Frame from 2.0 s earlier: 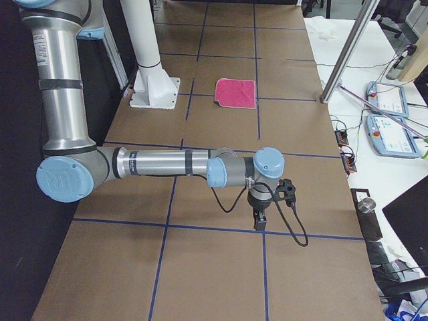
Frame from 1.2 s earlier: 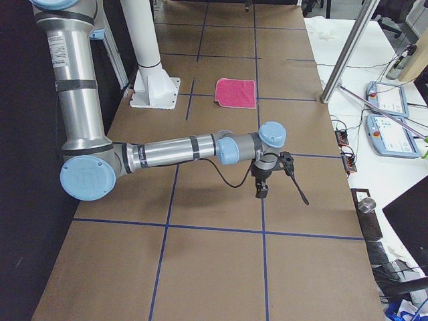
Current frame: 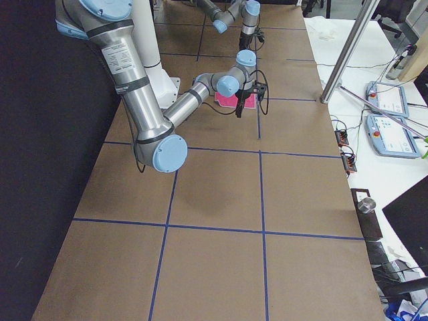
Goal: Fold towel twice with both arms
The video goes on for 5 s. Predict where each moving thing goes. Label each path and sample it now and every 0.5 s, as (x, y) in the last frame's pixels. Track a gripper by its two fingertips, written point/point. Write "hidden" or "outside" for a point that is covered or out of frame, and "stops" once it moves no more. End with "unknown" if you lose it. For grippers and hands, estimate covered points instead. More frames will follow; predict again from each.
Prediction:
robot's left gripper: (240, 56)/(242, 63) (225, 66)/(231, 73) (217, 72)/(225, 79) (216, 73)/(225, 80) (217, 73)/(225, 81) (216, 74)/(224, 81) (217, 76)/(224, 83) (217, 76)/(224, 84) (218, 78)/(223, 83) stops
robot's right gripper: (243, 104)/(239, 117) (234, 93)/(227, 104) (226, 90)/(218, 100) (222, 95)/(214, 105) (223, 98)/(215, 108) (226, 95)/(219, 104) stops

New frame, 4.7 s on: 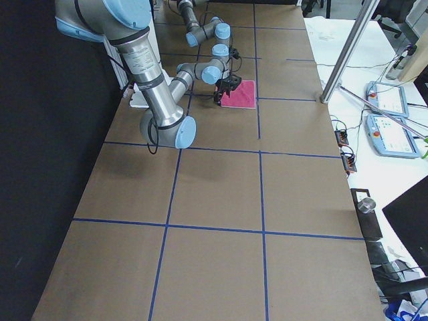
robot's left gripper: (220, 81)/(221, 81) (220, 81)/(220, 81) (220, 81)/(221, 81) (221, 81)/(221, 81) (221, 81)/(221, 81) (221, 81)/(221, 81) (221, 80)/(221, 81) (221, 79)/(221, 79) (219, 75)/(219, 75) (215, 72)/(216, 72) (215, 72)/(215, 72)
robot's right gripper: (227, 96)/(220, 105) (226, 97)/(219, 106) (224, 98)/(216, 107) (222, 98)/(214, 107) (221, 98)/(215, 105) (220, 99)/(216, 105) (217, 102)/(217, 102) (217, 101)/(217, 101) (214, 98)/(214, 98) (210, 95)/(210, 95) (212, 94)/(212, 94)

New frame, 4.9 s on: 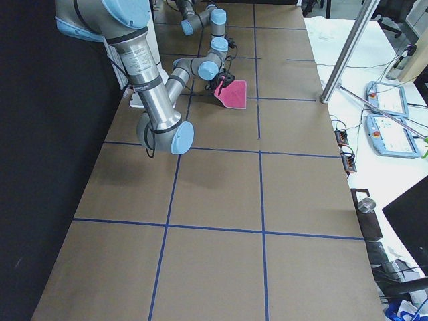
robot's left gripper: (215, 72)/(215, 72) (216, 72)/(217, 72) (221, 70)/(221, 70) (224, 74)/(224, 74) (226, 77)/(226, 77) (229, 78)/(229, 78) (232, 77)/(233, 77) (234, 77)/(234, 77) (237, 77)/(238, 77) (241, 77)/(241, 77) (242, 77)/(243, 77)
robot's right gripper: (212, 94)/(212, 94) (213, 96)/(213, 96) (215, 96)/(215, 96) (216, 97)/(216, 97) (220, 99)/(220, 99) (225, 101)/(225, 101) (229, 101)/(228, 101) (230, 100)/(230, 100) (233, 101)/(233, 101) (235, 101)/(235, 102) (239, 101)/(237, 103)

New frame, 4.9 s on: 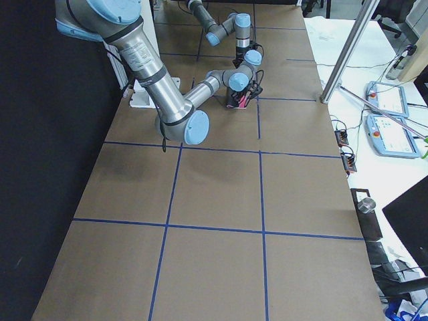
robot's left gripper: (242, 77)/(242, 77) (245, 74)/(251, 76) (248, 67)/(257, 70) (248, 58)/(252, 62) (242, 64)/(243, 69) (236, 71)/(236, 77) (235, 74)/(235, 80) (234, 76)/(234, 81) (231, 77)/(231, 82) stops
robot's right gripper: (238, 101)/(236, 102) (251, 100)/(243, 107) (265, 98)/(256, 108) (260, 106)/(253, 119) (248, 125)/(243, 139) (243, 149)/(243, 164) (250, 175)/(253, 192) (253, 179)/(256, 197) stops

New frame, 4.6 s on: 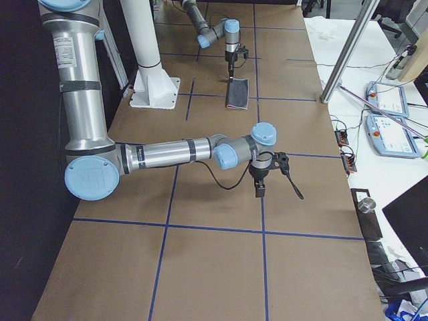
pink and grey towel: (237, 94) (238, 94) (238, 94) (238, 95) (238, 97) (239, 98) (239, 100) (240, 101) stops
robot's left gripper: (230, 79)/(231, 82) (231, 80)/(231, 82) (231, 81)/(231, 82) (232, 82)/(232, 82) (235, 82)/(235, 82) (240, 87)/(240, 87) (237, 97)/(236, 97) (235, 105)/(235, 105) (239, 103)/(235, 107) (247, 81)/(240, 90) (256, 54)/(250, 61)
robot's right gripper: (255, 178)/(258, 196) (255, 178)/(258, 196) (255, 178)/(258, 196) (255, 178)/(258, 197) (256, 179)/(259, 198) (256, 179)/(258, 198) (256, 183)/(258, 202) (257, 186)/(258, 205) (258, 185)/(259, 205) (262, 179)/(264, 198) (264, 177)/(268, 197)

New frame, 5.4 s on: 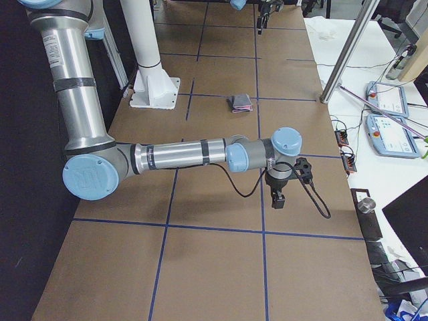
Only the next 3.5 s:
robot's left gripper: (264, 29)/(259, 34) (265, 7)/(261, 11) outside outside outside outside outside outside/(236, 1)
robot's right gripper: (269, 185)/(274, 206) (271, 193)/(275, 216) (266, 200)/(269, 224) (259, 207)/(262, 230) (243, 215)/(245, 239) (238, 213)/(240, 237) (240, 210)/(242, 234) (240, 209)/(242, 233)

